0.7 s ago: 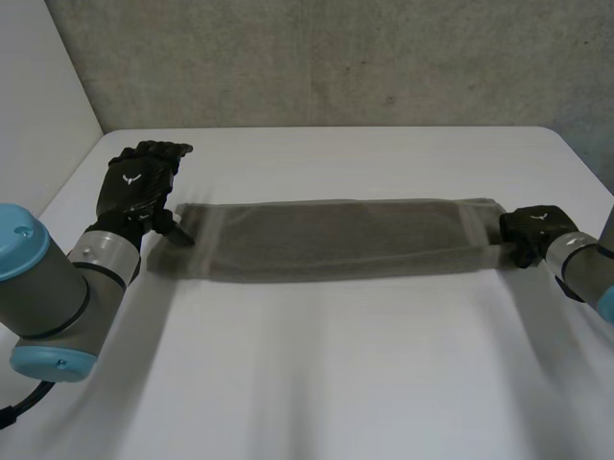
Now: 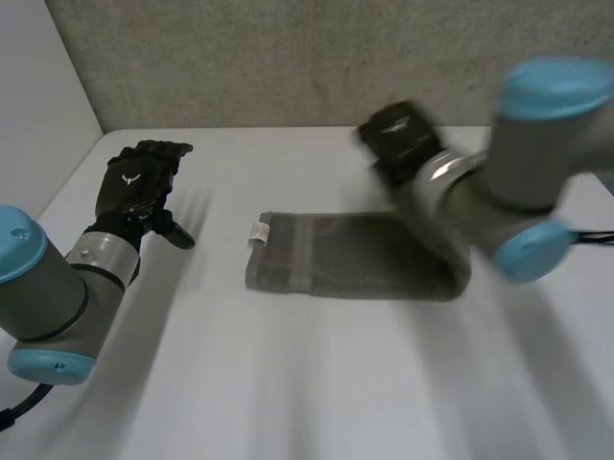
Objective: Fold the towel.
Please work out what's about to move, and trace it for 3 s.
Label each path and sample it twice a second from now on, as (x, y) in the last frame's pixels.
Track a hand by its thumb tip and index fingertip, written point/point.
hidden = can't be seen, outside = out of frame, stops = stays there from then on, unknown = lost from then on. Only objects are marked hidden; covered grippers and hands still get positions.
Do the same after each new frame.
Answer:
gray towel: (369, 251) (353, 256) (336, 260) (319, 264) stops
left robot hand: (192, 244)/(191, 148) (197, 226)/(197, 125) (203, 208)/(204, 102) (208, 190)/(210, 79) (217, 185)/(218, 72) (226, 180)/(227, 66) (235, 174)/(235, 59)
right robot hand: (375, 167)/(362, 140) (344, 201)/(328, 173) (313, 236)/(295, 207) (282, 270)/(262, 241) (343, 232)/(332, 179) (403, 194)/(401, 117) (463, 156)/(471, 56)

